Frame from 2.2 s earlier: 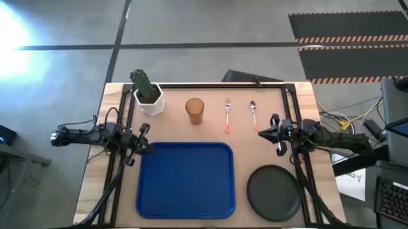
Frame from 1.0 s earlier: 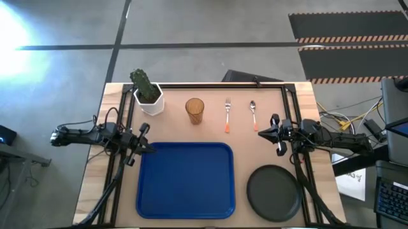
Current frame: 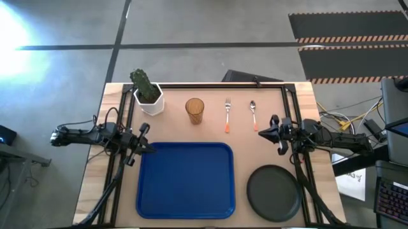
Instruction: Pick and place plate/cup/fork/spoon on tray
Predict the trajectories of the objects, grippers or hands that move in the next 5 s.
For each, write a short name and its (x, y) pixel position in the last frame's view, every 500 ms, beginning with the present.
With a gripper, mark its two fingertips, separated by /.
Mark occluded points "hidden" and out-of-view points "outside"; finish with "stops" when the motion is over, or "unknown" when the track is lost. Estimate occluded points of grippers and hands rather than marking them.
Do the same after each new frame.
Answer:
robot's left gripper: (155, 152)/(155, 152) (155, 152)/(155, 152) (150, 146)/(150, 146) (130, 130)/(130, 130) (129, 120)/(129, 120) (128, 118)/(128, 118) (129, 119)/(129, 119) stops
robot's right gripper: (259, 134)/(259, 134) (262, 127)/(262, 126) (268, 115)/(268, 115) (270, 112)/(270, 112) (259, 105)/(259, 105) (254, 128)/(257, 124) (267, 157)/(270, 152) (268, 172)/(271, 168) (269, 172)/(272, 168) (264, 167)/(266, 163) (263, 164)/(266, 158)

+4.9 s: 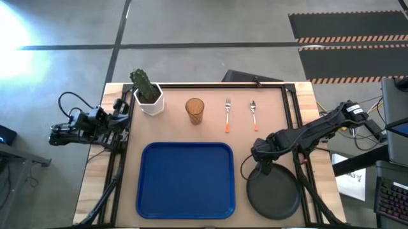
dark round plate: (273, 191) (273, 191) (273, 191) (255, 192) (238, 185) (211, 184) (193, 193) (188, 188) stops
blue tray: (186, 180) (186, 180) (186, 180) (178, 179) (174, 179) stops
robot's right gripper: (263, 164)/(266, 158) (260, 167)/(263, 160) (262, 170)/(264, 164) (259, 170)/(259, 170) (250, 159)/(250, 159) (223, 161)/(223, 161) (197, 164)/(197, 164) (193, 160)/(193, 160) (188, 157)/(188, 157) (192, 161)/(192, 160) (189, 161)/(190, 156)

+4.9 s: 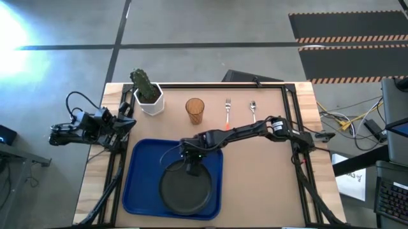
dark round plate: (186, 187) (186, 187) (186, 187) (189, 187) (205, 185) (208, 185) (208, 185) (216, 187) (223, 185) stops
blue tray: (174, 179) (174, 179) (174, 179) (177, 178) (193, 177) (196, 177) (196, 177) (203, 179) (211, 177) stops
robot's left gripper: (137, 123)/(137, 123) (137, 123)/(137, 123) (137, 123)/(137, 123) (137, 123)/(137, 123) (137, 123)/(137, 123) (138, 122)/(138, 122) (138, 122)/(138, 122) (138, 121)/(138, 121) (138, 121)/(138, 121) (163, 119)/(163, 122) (184, 114)/(186, 122)
robot's right gripper: (189, 161)/(190, 157) (212, 154)/(212, 153) (216, 166)/(216, 166) (218, 172)/(218, 172) (239, 168)/(239, 168) (233, 166)/(233, 166) (236, 171)/(236, 171) (245, 178)/(245, 178) (250, 172)/(250, 172) (236, 141)/(236, 141) (239, 130)/(239, 130)

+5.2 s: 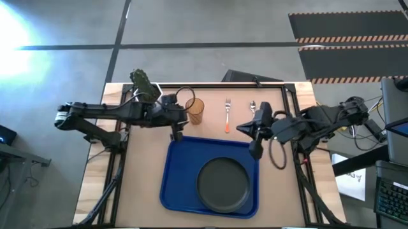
amber translucent cup: (195, 111) (195, 111) (195, 111) (193, 110) (188, 110) (177, 121) (179, 131) (181, 141) (182, 150) stops
robot's left gripper: (187, 113)/(188, 121) (190, 113)/(191, 121) (191, 110)/(191, 117) (191, 112)/(191, 118) (194, 109)/(194, 109) (173, 132)/(173, 132) (177, 159)/(177, 159) (183, 156)/(183, 156) (183, 156)/(183, 156) (187, 150)/(187, 154) (190, 134)/(190, 138)
robot's right gripper: (242, 125)/(242, 125) (259, 110)/(259, 110) (257, 112)/(257, 112) (253, 114)/(253, 114) (253, 114)/(253, 114) (256, 112)/(256, 112) (256, 112)/(256, 112) (256, 113)/(256, 113) (256, 113)/(256, 113) (256, 114)/(256, 114) (256, 124)/(256, 124)

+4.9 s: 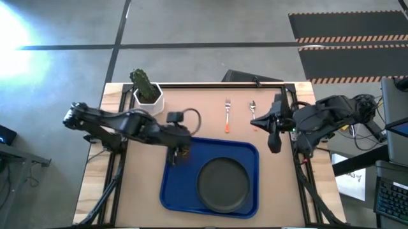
dark round plate: (223, 185) (223, 185) (223, 185) (223, 185) (225, 185) (226, 184) (226, 184) (226, 184) (226, 184) (227, 180) (228, 178)
robot's left gripper: (193, 138)/(192, 143) (172, 111)/(172, 112) stops
robot's right gripper: (256, 121)/(256, 121) (258, 149)/(258, 149) (253, 163)/(253, 163) (247, 163)/(247, 163) (255, 156)/(256, 156) (257, 156)/(257, 156) (263, 171)/(263, 171) (260, 214)/(260, 214) outside (254, 213)/(254, 213) (249, 193)/(249, 193)

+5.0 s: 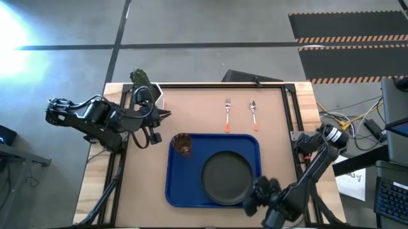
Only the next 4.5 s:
dark round plate: (228, 178) (228, 178) (228, 178) (226, 178) (214, 180) (211, 179) (211, 179) (211, 179) (207, 179) (201, 179)
blue tray: (214, 170) (214, 170) (214, 170) (214, 170) (203, 170) stops
amber translucent cup: (183, 145) (183, 145) (183, 145) (183, 145) (173, 145) stops
robot's right gripper: (249, 193)/(249, 193) (256, 174)/(256, 174) (255, 166)/(255, 166) (249, 169)/(249, 169) (236, 172)/(236, 172) (235, 169)/(235, 169) (239, 170)/(239, 170) (238, 168)/(238, 168) (230, 168)/(230, 168) (229, 161)/(229, 161)

